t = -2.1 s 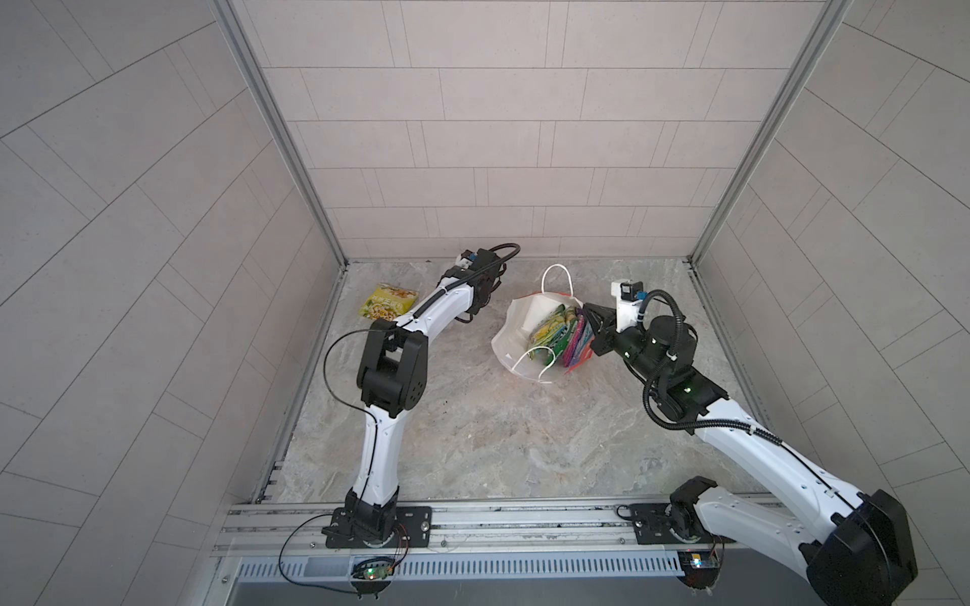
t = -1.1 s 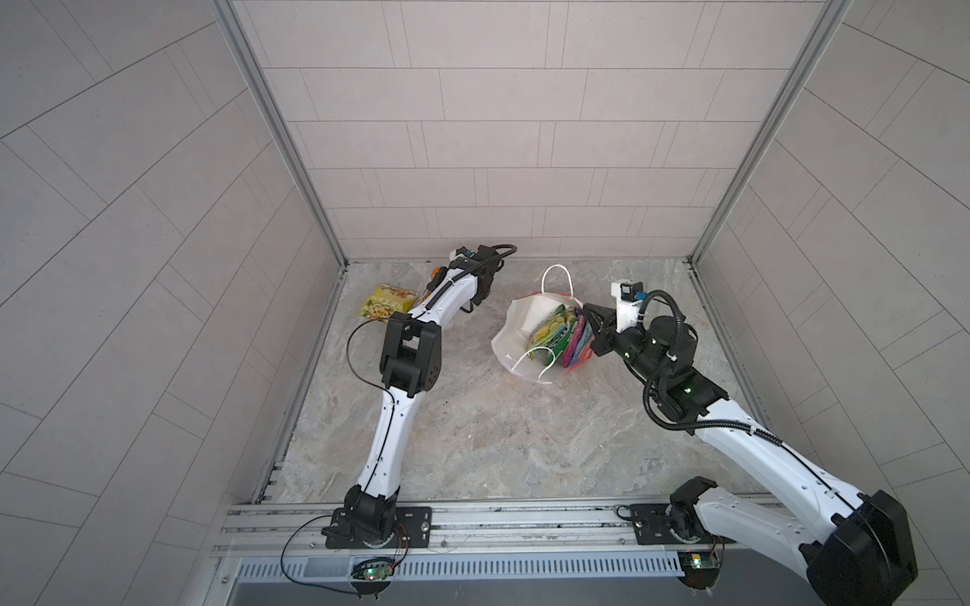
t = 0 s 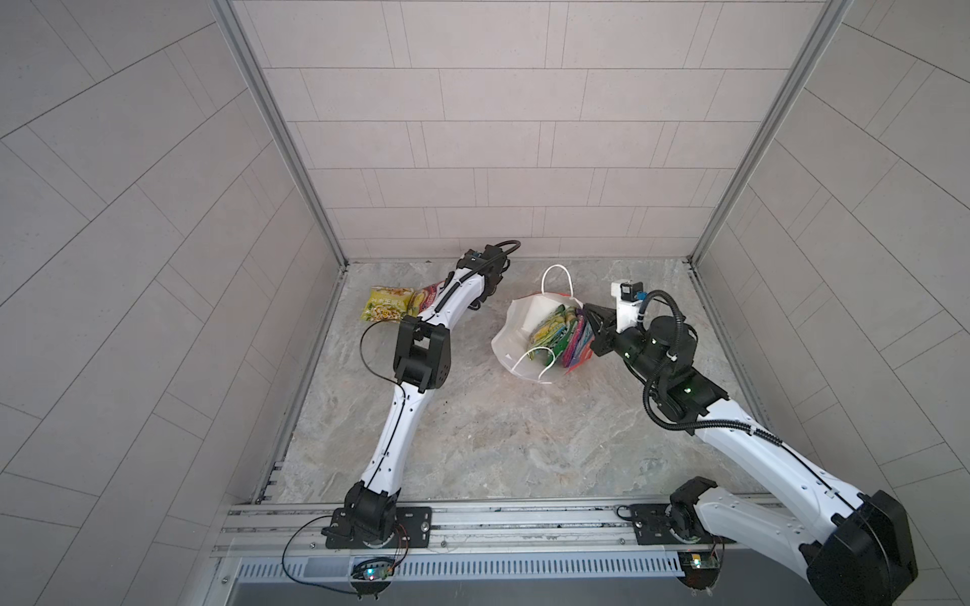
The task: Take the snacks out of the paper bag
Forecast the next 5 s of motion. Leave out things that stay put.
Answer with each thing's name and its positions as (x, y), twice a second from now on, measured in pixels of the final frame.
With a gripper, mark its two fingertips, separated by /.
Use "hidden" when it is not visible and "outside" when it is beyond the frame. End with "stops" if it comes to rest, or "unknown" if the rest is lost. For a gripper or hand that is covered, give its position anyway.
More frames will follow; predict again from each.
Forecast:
left gripper: (453, 283)/(461, 288) (445, 278)/(461, 286) (435, 268)/(455, 275) (474, 305)/(485, 312) (526, 329)/(531, 341) (546, 330)/(553, 345) (553, 327)/(561, 341) stops

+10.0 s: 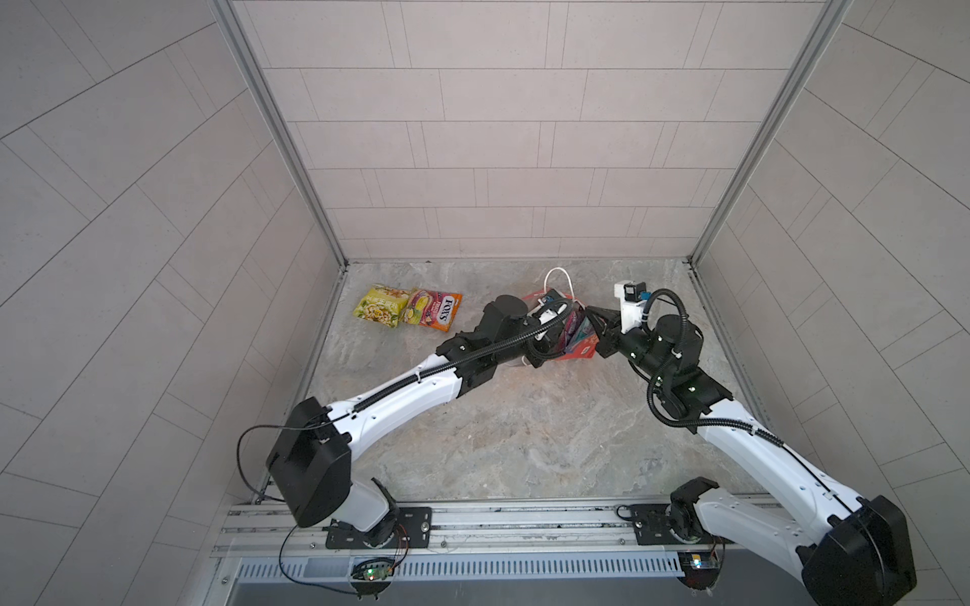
red paper bag with white handles: (556, 326) (556, 326) (558, 323) (560, 320) (555, 328) (550, 335) (546, 336) (546, 334) (547, 333) (544, 340) (541, 346)
green Fox's packet: (549, 324) (550, 323) (554, 319) (558, 314) (542, 321) (537, 328) (538, 331) (538, 333) (538, 335) (536, 341) (535, 347)
right gripper: (587, 306)/(585, 311) (587, 306)/(585, 311) (587, 305)/(586, 310) (588, 305)/(586, 309) (592, 302)/(590, 307) (585, 304)/(584, 311) (571, 307)/(564, 323) (565, 309)/(559, 323) (563, 310)/(559, 318) (568, 304)/(565, 311) (571, 300)/(569, 305)

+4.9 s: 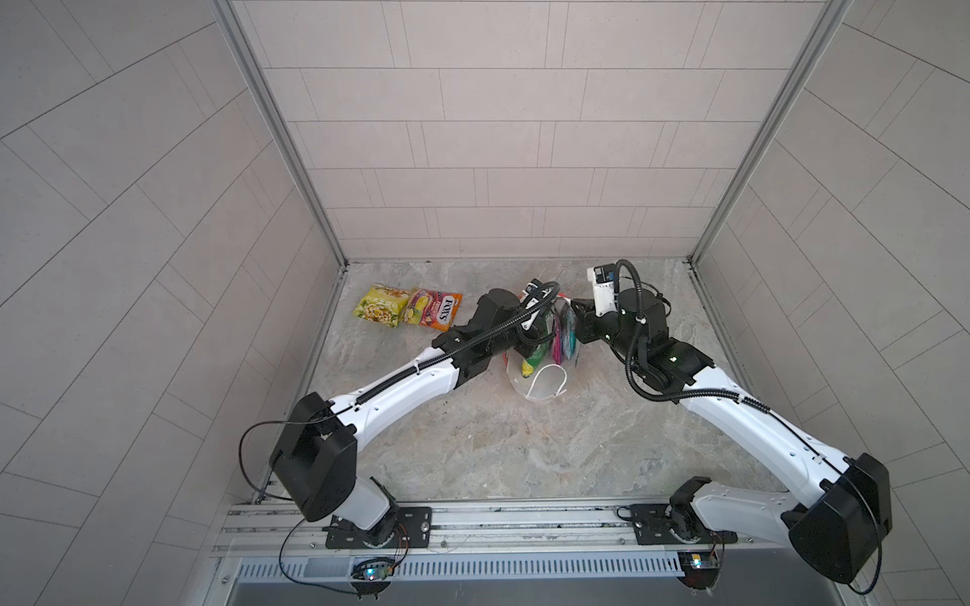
red paper bag with white handles: (541, 345) (539, 348) (538, 347) (538, 345) (545, 338) (552, 331) stops
green Fox's packet: (535, 345) (535, 351) (535, 356) (535, 351) (537, 345) (540, 338) (544, 320) (532, 302) (463, 273) (406, 293) (394, 335)
left gripper: (538, 330)/(541, 335) (535, 336)/(538, 340) (540, 339)/(543, 344) (547, 333)/(550, 338) (551, 333)/(554, 337) (553, 331)/(556, 336) (528, 322)/(531, 326) (507, 308)/(510, 313) (451, 279)/(455, 282) (402, 290)/(406, 291) (380, 315)/(384, 314)
right gripper: (571, 300)/(570, 305) (568, 300)/(567, 304) (568, 298)/(567, 303) (574, 297)/(573, 301) (581, 291)/(579, 296) (587, 286)/(585, 291) (589, 289)/(587, 294) (589, 294)/(587, 299) (591, 295)/(590, 300) stops

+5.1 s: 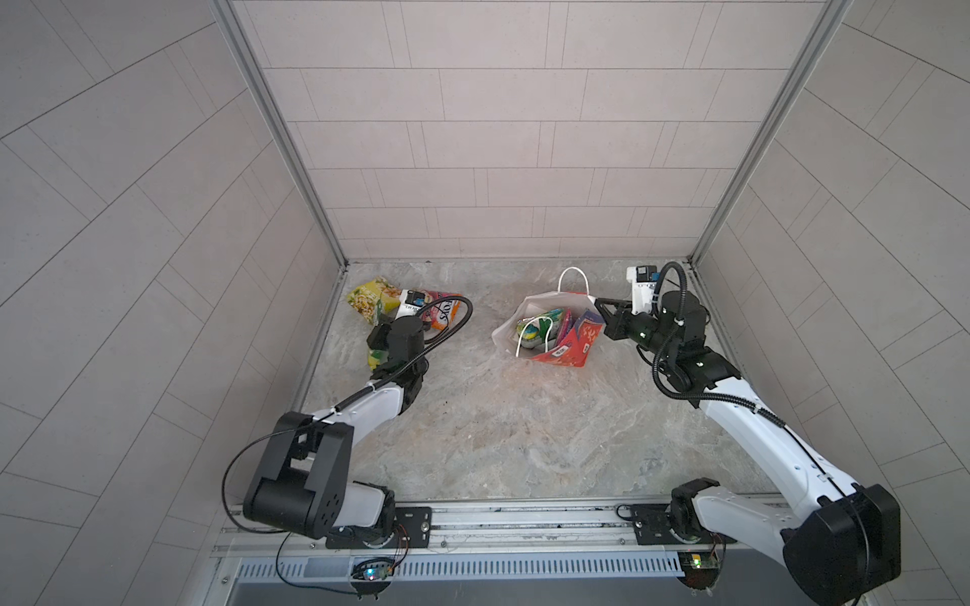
green Fox's packet: (394, 339) (402, 346) (411, 348) stops
left gripper: (377, 317)/(382, 315) (377, 316)/(387, 313) (385, 306)/(399, 303) (383, 296)/(400, 295) (373, 296)/(391, 295) (368, 299)/(386, 298) (366, 305)/(382, 302) (367, 305)/(382, 302) (369, 300)/(384, 297) (373, 288)/(394, 286) (381, 278)/(405, 276)

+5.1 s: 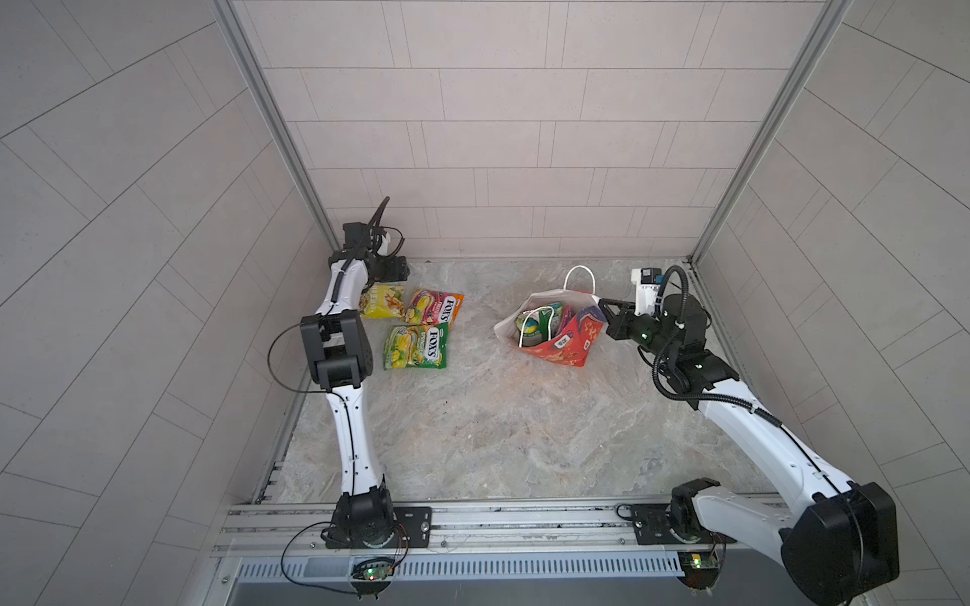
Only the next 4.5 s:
red paper bag with white handles: (552, 327) (543, 337) (538, 343) (537, 348) stops
left gripper: (383, 276)/(408, 274) (444, 298)/(452, 314) (489, 323)/(483, 349) (506, 343)/(494, 368) (529, 362)/(524, 383) (541, 364)/(541, 383) (551, 359)/(553, 378) (557, 356)/(560, 373) (558, 355)/(561, 368) (546, 348)/(549, 358)
right gripper: (599, 298)/(597, 303) (585, 316)/(583, 321) (572, 331)/(571, 336) (566, 332)/(564, 337) (564, 332)/(562, 336) (564, 329)/(562, 333) stops

